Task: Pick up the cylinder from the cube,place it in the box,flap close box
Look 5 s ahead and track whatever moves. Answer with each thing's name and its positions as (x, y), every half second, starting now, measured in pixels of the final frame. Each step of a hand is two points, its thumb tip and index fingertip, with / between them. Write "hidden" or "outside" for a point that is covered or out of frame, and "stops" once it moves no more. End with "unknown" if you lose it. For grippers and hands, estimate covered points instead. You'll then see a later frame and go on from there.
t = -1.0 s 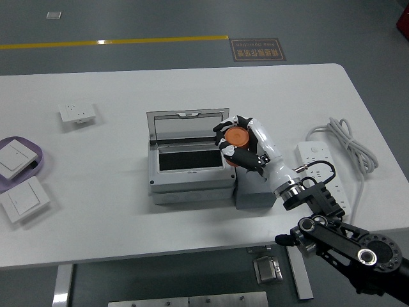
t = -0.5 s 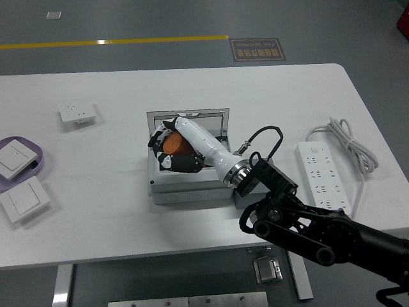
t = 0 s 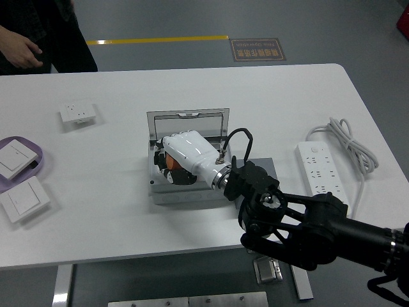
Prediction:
tinted transparent box lid: (188, 126) (188, 126) (188, 126) (188, 126) (188, 126) (188, 130) (189, 146) (190, 155) stops
black and white robot hand: (162, 172)/(157, 153) (165, 171)/(155, 152) (159, 171)/(157, 143) (144, 146)/(149, 108) (156, 120)/(161, 91) (172, 131)/(177, 105) (175, 152)/(178, 126) (194, 150)/(198, 127) (238, 118)/(243, 104) (263, 117)/(269, 102) (282, 110)/(289, 94)
human hand on the left: (42, 52)/(42, 65) (100, 57)/(100, 67) (157, 102)/(140, 131) (166, 107)/(148, 143) (168, 111)/(149, 143) (167, 111)/(149, 142) (168, 116)/(148, 144) (152, 104)/(139, 128) (82, 50)/(85, 52) (23, 20)/(28, 22) outside
human hand on the right: outside (217, 29)/(219, 31) (207, 104)/(233, 126) (213, 111)/(233, 136) (212, 108)/(231, 141) (211, 108)/(232, 140) (212, 111)/(239, 132) (211, 109)/(231, 122) (175, 80)/(182, 87) (141, 62)/(157, 68) outside

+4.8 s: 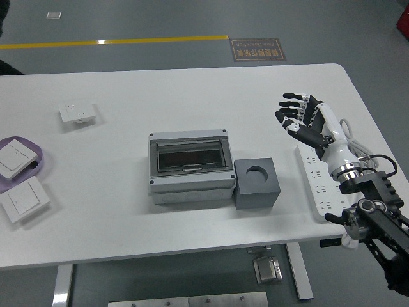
black and white robot hand: (275, 113)/(283, 95) (291, 105)/(298, 91) (299, 101)/(305, 89) (298, 103)/(304, 92) (288, 108)/(293, 97) (277, 112)/(280, 101) (281, 110)/(286, 99) (296, 104)/(302, 94) (302, 100)/(309, 89) (305, 97)/(312, 87) (306, 96)/(313, 85)

